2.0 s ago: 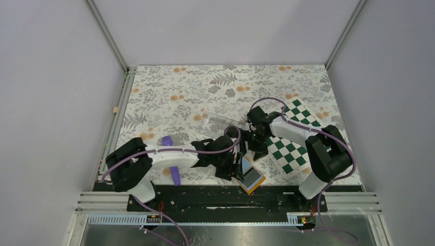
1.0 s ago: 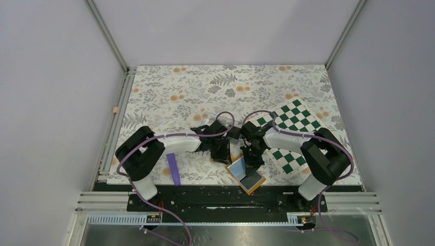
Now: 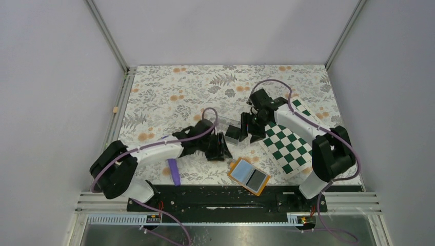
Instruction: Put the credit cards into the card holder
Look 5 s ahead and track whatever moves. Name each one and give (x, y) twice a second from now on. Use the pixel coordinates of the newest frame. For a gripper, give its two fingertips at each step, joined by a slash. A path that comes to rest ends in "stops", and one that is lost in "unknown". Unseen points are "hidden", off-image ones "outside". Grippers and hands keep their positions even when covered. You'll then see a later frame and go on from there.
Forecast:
robot's left gripper: (224, 159)/(232, 156) (224, 110)/(230, 108) (221, 123)/(227, 122) (223, 127)/(227, 126) (230, 133)/(233, 132) (233, 133)/(236, 132) (229, 133)/(233, 131) (235, 133)/(237, 133) stops
robot's right gripper: (240, 140)/(250, 142) (235, 133)/(246, 135) (237, 127)/(237, 127) (238, 137)/(238, 137) (241, 140)/(241, 140) (241, 140)/(241, 140) (241, 124)/(249, 124) (245, 137)/(252, 137) (247, 137)/(249, 137) stops

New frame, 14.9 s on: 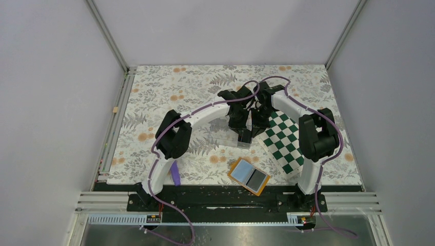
black credit card: (245, 137) (246, 137) (244, 135) (242, 131) (238, 123) (236, 123) (234, 120) (234, 120) (233, 121) (232, 120) (231, 118)
robot's left gripper: (242, 135)/(242, 135) (244, 135)/(246, 135) (248, 140)/(251, 140) (246, 134)/(247, 134) (236, 125)/(237, 125) (234, 121)/(234, 121) (232, 121)/(233, 121) stops
robot's right gripper: (252, 137)/(252, 137) (253, 137)/(253, 137) (252, 137)/(252, 137) (250, 133)/(253, 134) (243, 127)/(255, 130) (237, 126)/(245, 130) (239, 127)/(239, 127) (238, 127)/(238, 127) (236, 129)/(239, 132) (234, 129)/(236, 132) (235, 129)/(236, 130)

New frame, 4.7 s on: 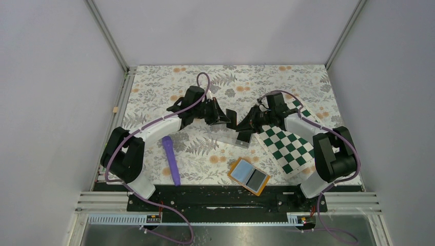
black credit card: (231, 119) (231, 117) (231, 115) (231, 115) (233, 115) (234, 116) (236, 118) (239, 122) (242, 125) (247, 136) (256, 161)
robot's left gripper: (230, 121)/(230, 121) (229, 121)/(230, 121) (229, 118)/(229, 118) (229, 117)/(229, 117) (230, 118)/(230, 118) (231, 118)/(231, 117) (233, 123)/(234, 123) (232, 135)/(234, 134) (226, 139)/(236, 135) (228, 150)/(237, 148) (226, 171)/(236, 168)
robot's right gripper: (235, 129)/(235, 130) (235, 128)/(235, 129) (235, 125)/(235, 126) (235, 123)/(235, 124) (235, 121)/(236, 123) (235, 120)/(236, 123) (235, 123)/(235, 123) (238, 133)/(238, 133) (239, 131)/(239, 131) (249, 142)/(249, 142) (257, 170)/(257, 170)

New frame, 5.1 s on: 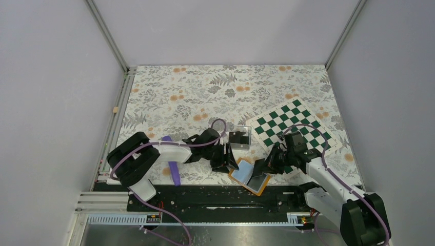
robot's left gripper: (229, 171)/(238, 168) (232, 177)/(235, 176) (234, 179)/(242, 176) (230, 176)/(235, 175) (233, 176)/(235, 176) (226, 174)/(235, 173) (227, 172)/(240, 171) (226, 166)/(241, 165) (228, 172)/(235, 172) (230, 173)/(233, 173) (232, 174)/(233, 174)

